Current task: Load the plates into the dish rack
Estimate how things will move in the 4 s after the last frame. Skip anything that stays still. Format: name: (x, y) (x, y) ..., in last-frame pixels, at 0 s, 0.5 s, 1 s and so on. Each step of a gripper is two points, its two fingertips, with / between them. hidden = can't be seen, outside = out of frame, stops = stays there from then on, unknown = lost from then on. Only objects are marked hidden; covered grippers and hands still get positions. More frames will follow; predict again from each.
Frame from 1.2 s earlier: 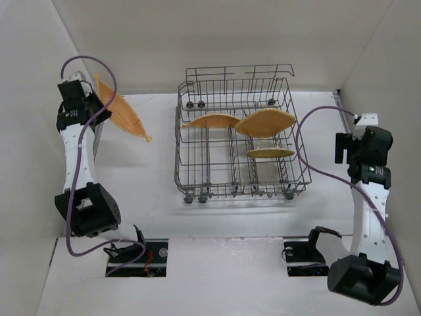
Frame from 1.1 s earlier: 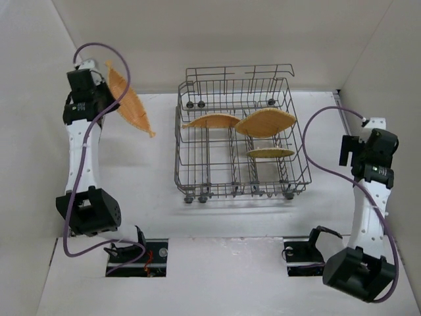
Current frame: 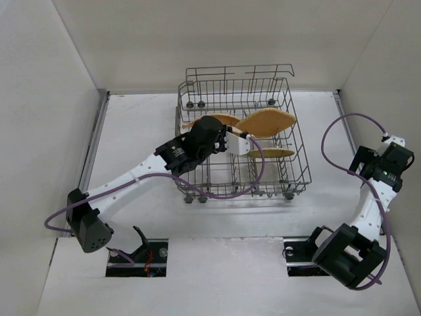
fish-shaped woven plate: (219, 132) (219, 135) (226, 127) (227, 127) (220, 138) (216, 143) (215, 148) stops
robot's left gripper: (214, 125)/(215, 127) (218, 130)/(219, 132) (225, 124)/(225, 126) (231, 121)/(231, 123) (224, 135)/(224, 137) (224, 138)/(224, 140) (221, 144)/(223, 155) (211, 128)/(223, 153) (135, 84)/(162, 85)
robot's right gripper: (356, 169)/(382, 179) (355, 171)/(381, 181) (355, 171)/(380, 182) (357, 172)/(383, 184) (360, 172)/(386, 183) (362, 172)/(389, 183) (365, 173)/(393, 183) (351, 162)/(378, 169) (328, 121)/(355, 124)

